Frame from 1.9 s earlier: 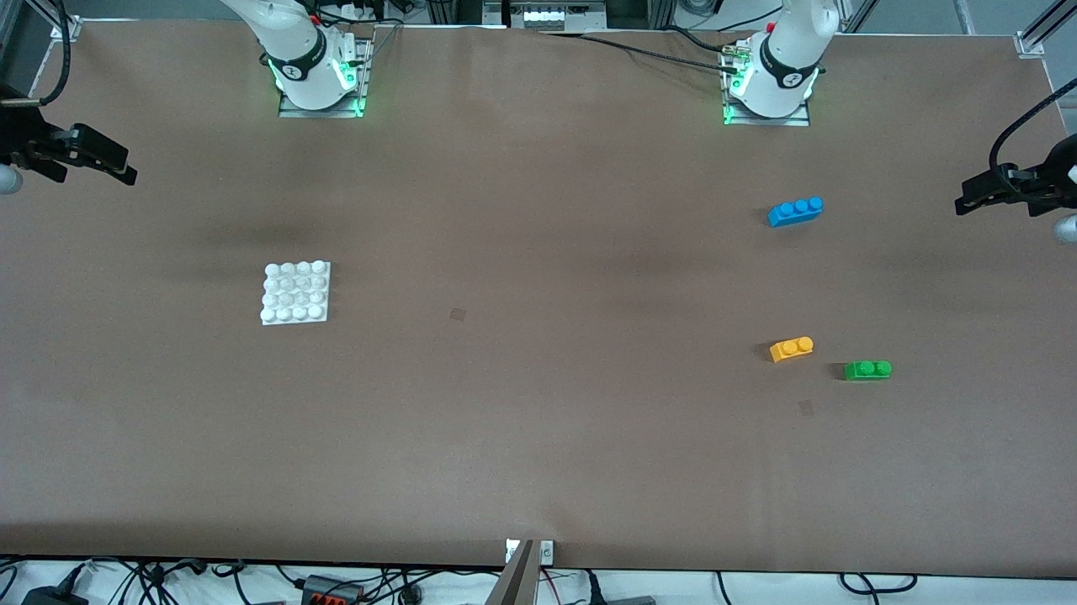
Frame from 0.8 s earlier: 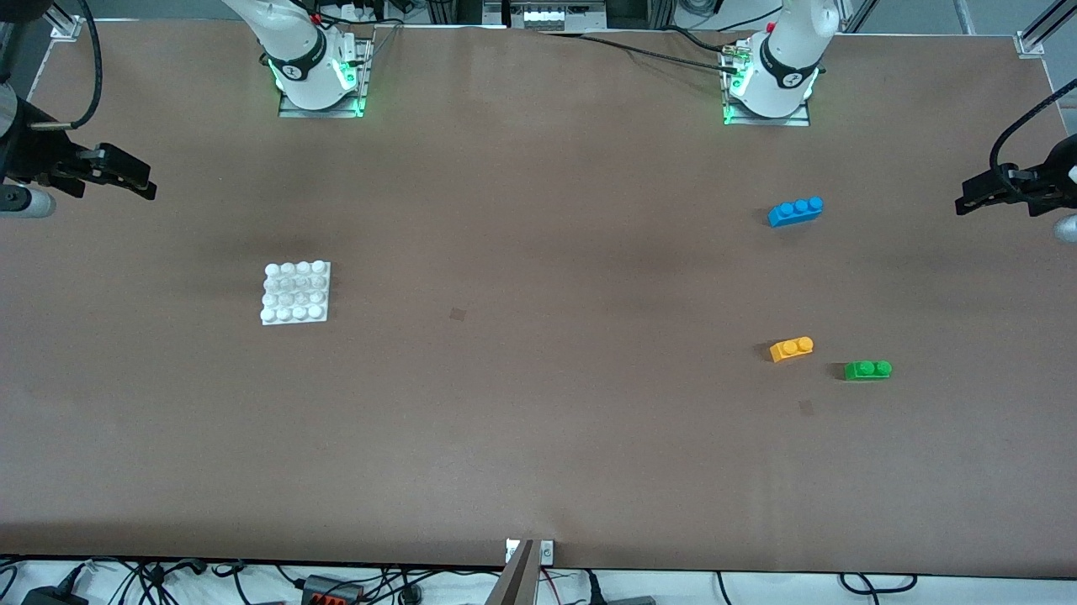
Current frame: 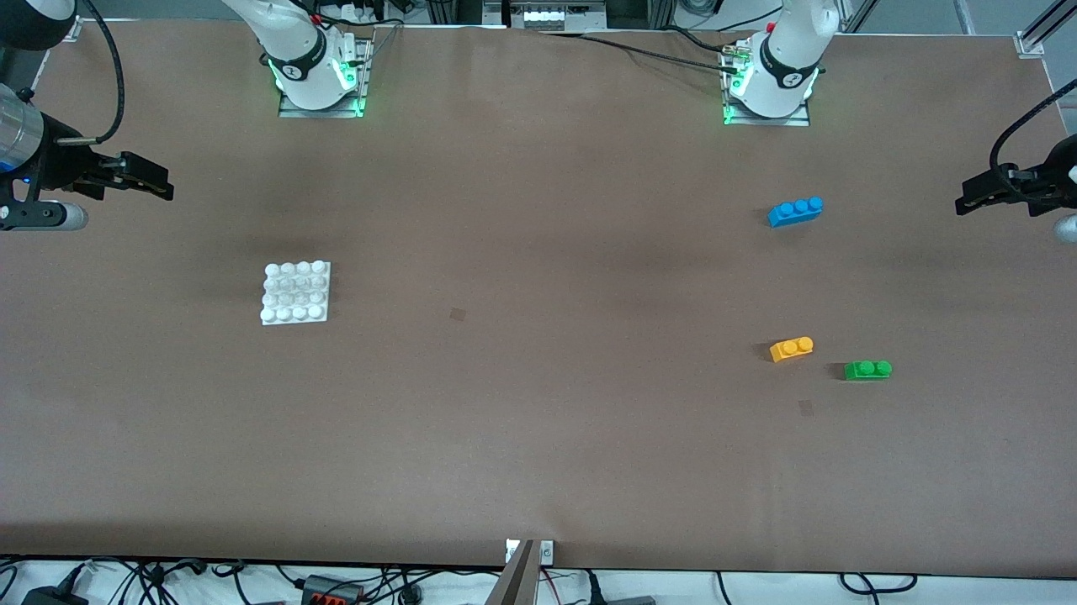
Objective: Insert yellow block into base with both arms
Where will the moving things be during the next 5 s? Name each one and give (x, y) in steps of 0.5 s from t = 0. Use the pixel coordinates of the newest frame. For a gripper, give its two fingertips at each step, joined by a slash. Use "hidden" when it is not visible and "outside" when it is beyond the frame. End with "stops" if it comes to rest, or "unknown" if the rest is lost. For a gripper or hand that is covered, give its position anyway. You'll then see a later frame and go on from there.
white studded base: (296, 292) (296, 292) (296, 292) (296, 292) (296, 292) (296, 292) (299, 293) (310, 294) (354, 292) (420, 291) (475, 291)
robot's left gripper: (959, 211)/(1026, 212) (959, 211)/(1026, 212) (959, 211)/(1026, 212) (959, 211)/(1026, 212) (959, 211)/(1026, 212) (959, 211)/(1026, 212) (959, 211)/(1027, 212) (957, 214)/(1023, 215) (897, 281)/(951, 283) (835, 318)/(884, 318) (789, 332)/(836, 330)
robot's right gripper: (104, 193)/(168, 194) (150, 231)/(206, 231) (200, 272)/(247, 273) (231, 280)/(273, 279) (250, 283)/(288, 281) (259, 283)/(296, 281) (269, 286)/(295, 284) (271, 287)/(297, 284) (315, 288)/(341, 284) (393, 286)/(420, 282) (446, 284)/(473, 281)

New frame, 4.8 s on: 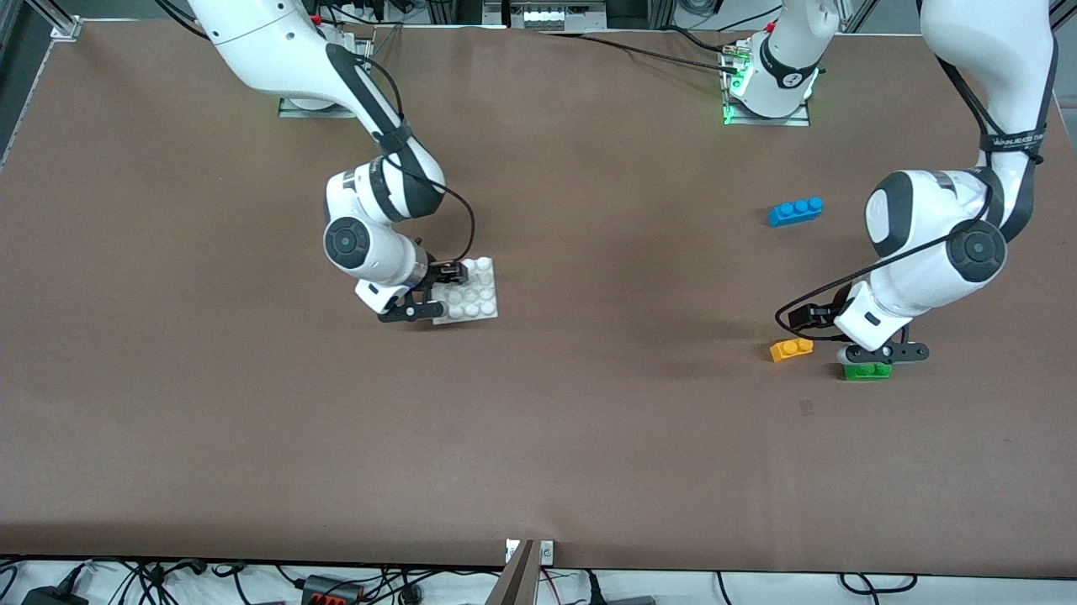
white studded base: (465, 291) (495, 292) (526, 294) (552, 295) (566, 293) (577, 291) stops
yellow block: (791, 350) (791, 350) (791, 350) (791, 350) (791, 350) (786, 348) (760, 340) (727, 330) (678, 312) (636, 284) hidden
robot's left gripper: (794, 329)/(842, 328) (785, 344)/(830, 341) (779, 351)/(823, 347) (774, 352)/(817, 349) (776, 353)/(811, 351) (778, 354)/(808, 352) (759, 351)/(790, 350) (709, 336)/(741, 333) (671, 322)/(703, 320) (604, 275)/(637, 277) (560, 274)/(592, 277)
robot's right gripper: (429, 285)/(456, 281) (463, 286)/(490, 282) (495, 283)/(522, 283) (528, 281)/(555, 283) (541, 279)/(566, 279) (530, 279)/(557, 278) (422, 280)/(456, 276) (276, 272)/(320, 264) (155, 242)/(209, 233) (22, 186)/(90, 179) (55, 191)/(123, 187)

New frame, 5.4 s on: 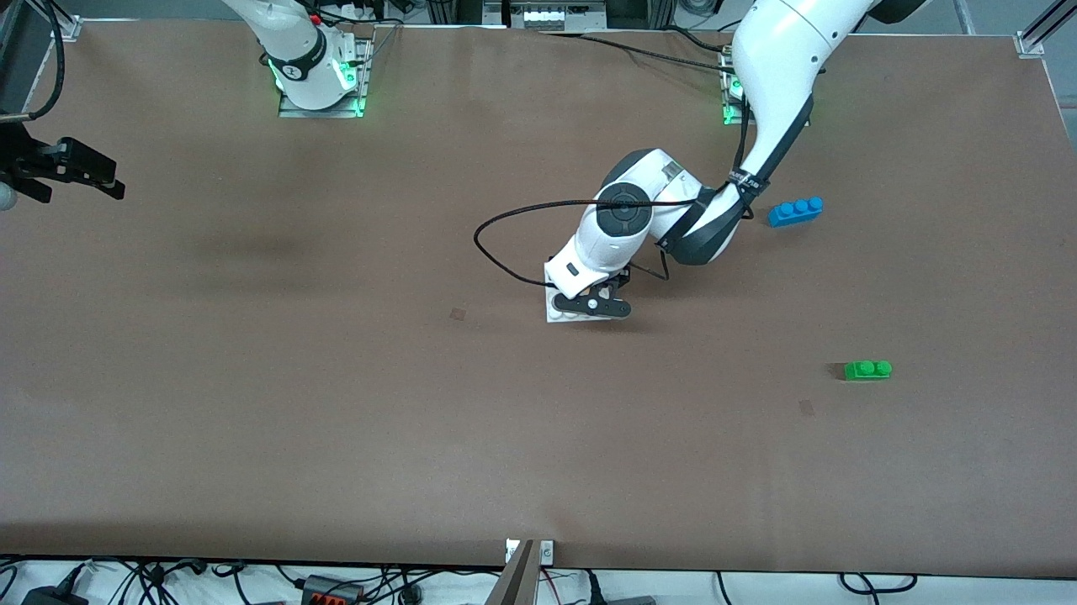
robot's left gripper: (564, 283)/(595, 287) (564, 283)/(595, 288) (563, 281)/(593, 286) (564, 280)/(595, 284) (565, 272)/(595, 275) (562, 272)/(598, 275) (598, 289)/(645, 287) (698, 312)/(749, 307) (822, 303)/(878, 296) (931, 264)/(995, 258) (939, 243)/(1006, 245)

